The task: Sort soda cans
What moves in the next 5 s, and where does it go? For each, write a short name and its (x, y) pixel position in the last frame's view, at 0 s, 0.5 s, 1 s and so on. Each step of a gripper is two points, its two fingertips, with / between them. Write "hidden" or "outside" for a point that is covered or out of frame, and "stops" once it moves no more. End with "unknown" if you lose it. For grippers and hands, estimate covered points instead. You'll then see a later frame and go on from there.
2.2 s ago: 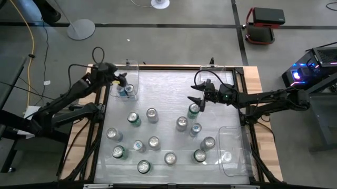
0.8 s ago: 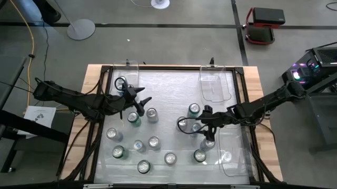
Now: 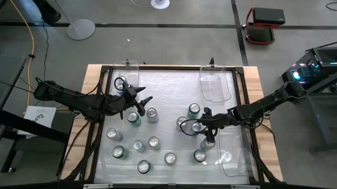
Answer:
slim blue and silver can: (195, 129) (196, 127) (173, 100) (161, 87) (159, 96) (157, 96) (158, 96) (158, 96) (158, 96) (158, 96) (150, 89)
robot's left gripper: (146, 88)/(152, 96) (145, 86)/(151, 95) (135, 82)/(141, 91) (135, 84)/(141, 93) (138, 87)/(145, 95) (139, 88)/(146, 96) (145, 87)/(152, 95) (160, 86)/(161, 96) (158, 87)/(160, 97) (160, 90)/(161, 99) (157, 83)/(158, 91)
robot's right gripper: (195, 132)/(194, 124) (195, 128)/(194, 120) (176, 104)/(176, 94) (159, 90)/(160, 83) (157, 97)/(158, 91) (156, 98)/(158, 89) (170, 89)/(172, 79) (190, 98)/(193, 90) stops

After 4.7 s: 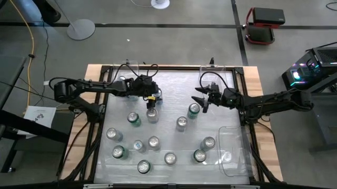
slim blue and silver can: (158, 96) (145, 84) (134, 74) (132, 76) (130, 78) (128, 81) stops
robot's left gripper: (160, 90)/(161, 99) (149, 74)/(150, 82) (133, 67)/(136, 74) (131, 72)/(133, 78) (130, 73)/(133, 80) (130, 74)/(133, 82) (125, 65)/(129, 73) (108, 74)/(116, 79) (108, 74)/(114, 78) (110, 77)/(110, 77) (111, 82)/(111, 82)

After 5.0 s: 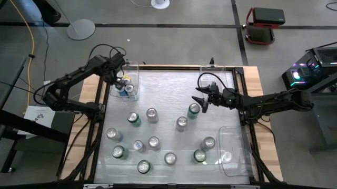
robot's left gripper: (111, 82)/(111, 82) (114, 81)/(114, 81) (112, 82)/(112, 82) (111, 77)/(111, 77) (126, 72)/(129, 75) (131, 71)/(134, 79) (125, 75)/(127, 83) (126, 77)/(127, 85) (128, 76)/(129, 83) stops

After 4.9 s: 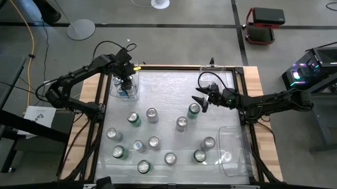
robot's left gripper: (129, 75)/(131, 83) (129, 73)/(131, 81) (116, 71)/(121, 77) (114, 76)/(121, 81) (113, 75)/(121, 80) (114, 78)/(122, 83) (115, 79)/(121, 82) (116, 78)/(122, 81) (120, 77)/(125, 81) (117, 75)/(124, 79) (130, 71)/(133, 78)

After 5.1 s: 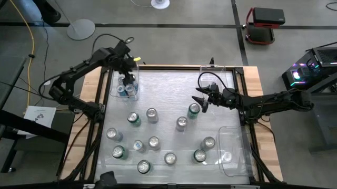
robot's left gripper: (132, 72)/(134, 80) (131, 73)/(133, 81) (132, 76)/(133, 82) (133, 74)/(135, 79) (141, 76)/(143, 82) (147, 95)/(148, 102) (143, 126)/(140, 134) (145, 129)/(143, 140) (142, 136)/(140, 148) (134, 142)/(136, 153) (137, 138)/(137, 149)
robot's right gripper: (192, 96)/(195, 89) (192, 96)/(195, 89) (192, 96)/(195, 89) (192, 96)/(195, 89) (191, 101)/(193, 92) (184, 120)/(182, 108) (173, 122)/(170, 111) stops

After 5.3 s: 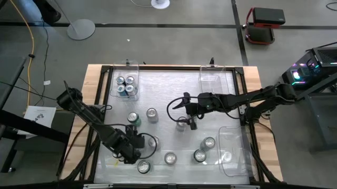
slim blue and silver can: (140, 146) hidden hidden hidden hidden hidden (125, 75) stops
robot's left gripper: (139, 138)/(138, 149) (142, 139)/(142, 147) (136, 103)/(139, 112) (120, 58)/(126, 64) (116, 60)/(122, 65) (118, 68)/(123, 72) (118, 73)/(124, 78) (120, 71)/(127, 77) (117, 64)/(125, 70) (133, 84)/(138, 90) (146, 95)/(149, 102)
robot's right gripper: (175, 121)/(173, 110) (175, 121)/(173, 110) (177, 120)/(175, 109) (179, 121)/(177, 110) (181, 122)/(180, 111) (180, 120)/(179, 109) (180, 119)/(179, 109) (180, 119)/(179, 109) (179, 128)/(174, 117) (173, 127)/(170, 116) (179, 130)/(177, 119)

